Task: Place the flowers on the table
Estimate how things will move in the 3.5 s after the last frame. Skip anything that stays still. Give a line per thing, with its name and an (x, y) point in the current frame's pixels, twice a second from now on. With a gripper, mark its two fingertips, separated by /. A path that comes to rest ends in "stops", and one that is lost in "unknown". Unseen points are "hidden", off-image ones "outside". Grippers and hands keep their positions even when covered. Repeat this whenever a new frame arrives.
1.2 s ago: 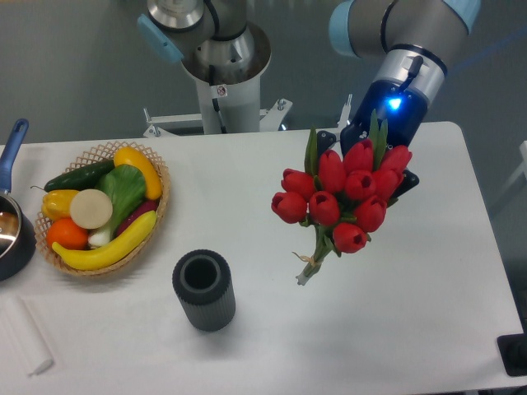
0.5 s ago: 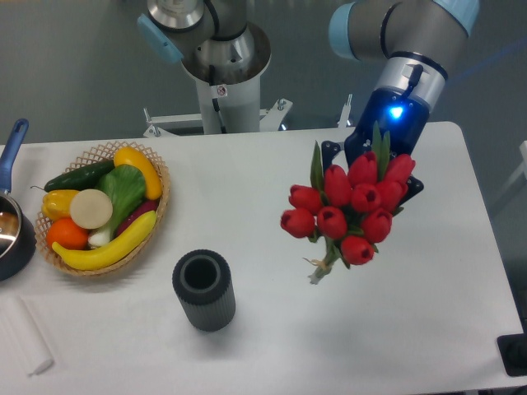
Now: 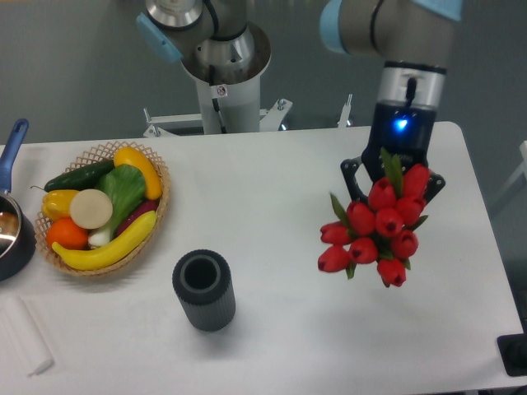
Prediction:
red tulip bouquet: (376, 227) (339, 263) (338, 244) (327, 254) (315, 264) (310, 268) stops
gripper: (393, 235)/(371, 231) (368, 249)/(350, 246) (359, 234)/(346, 226) (343, 242)/(331, 233) (328, 257)/(317, 247) (341, 266)/(308, 239) (376, 258)/(333, 235) (392, 234)/(345, 213)

